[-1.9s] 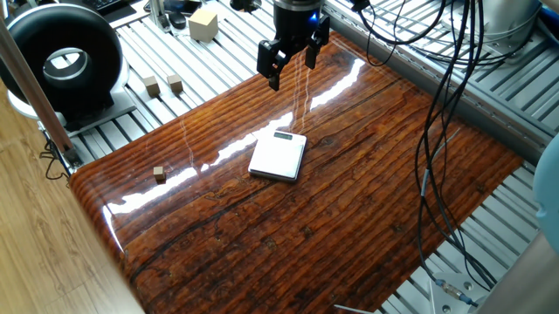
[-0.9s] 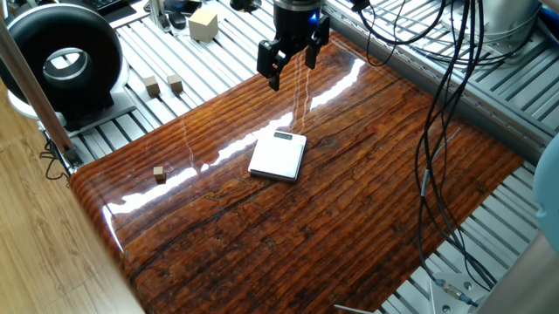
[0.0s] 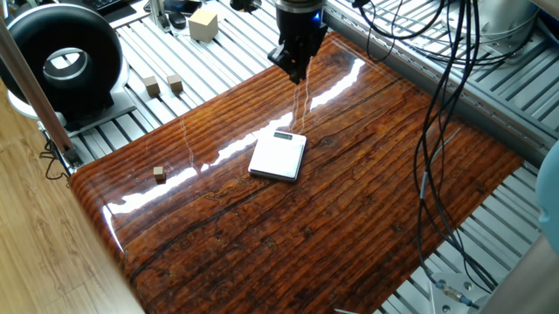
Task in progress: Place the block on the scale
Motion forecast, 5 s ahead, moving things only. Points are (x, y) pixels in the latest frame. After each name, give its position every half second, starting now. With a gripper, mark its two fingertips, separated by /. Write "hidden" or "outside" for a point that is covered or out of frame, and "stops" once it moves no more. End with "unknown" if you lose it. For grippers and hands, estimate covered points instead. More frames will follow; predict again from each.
gripper: (298, 80)/(298, 80) (298, 80)/(299, 80) (291, 85)/(292, 85) (277, 99)/(277, 99) (274, 104)/(275, 104) (276, 105)/(276, 104) (274, 108)/(277, 105) (235, 118)/(242, 113) (179, 147)/(202, 134) (163, 164)/(188, 153) (152, 162)/(178, 156)

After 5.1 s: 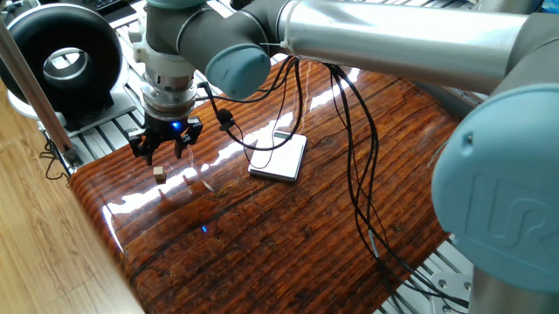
small wooden block: (159, 174) (159, 174) (159, 174) (159, 174) (159, 174) (160, 174) (161, 173) (163, 172) (166, 171) (172, 164) (190, 150)
gripper: (151, 161)/(177, 156) (149, 159)/(175, 155) (149, 163)/(173, 160) (153, 172)/(176, 168) (148, 175)/(171, 172) (150, 175)/(171, 173) (154, 175)/(173, 172) (158, 175)/(172, 173) (164, 174)/(169, 173) (169, 172)/(170, 172) (187, 154)/(187, 154)

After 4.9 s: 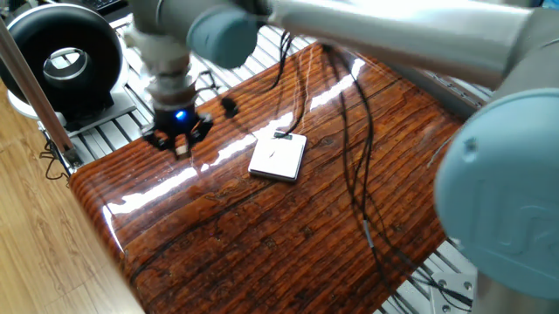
small wooden block: (182, 152) (225, 144) (265, 146) hidden hidden hidden hidden hidden hidden (278, 152) (278, 152)
gripper: (182, 156)/(183, 156) (224, 148)/(224, 148) (269, 147)/(270, 147) (282, 148)/(283, 148) (277, 148)/(277, 148) (275, 146)/(276, 145) (276, 149)/(277, 147) stops

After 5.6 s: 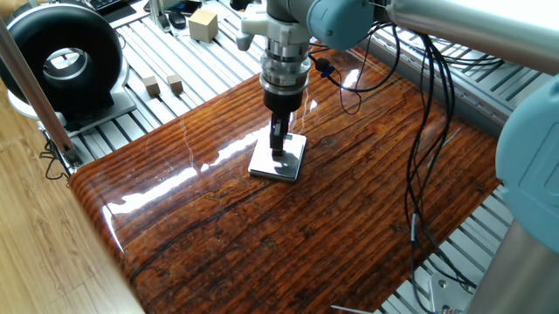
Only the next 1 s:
gripper: (277, 155)/(280, 141) (277, 146)/(281, 134) (270, 125)/(270, 124)

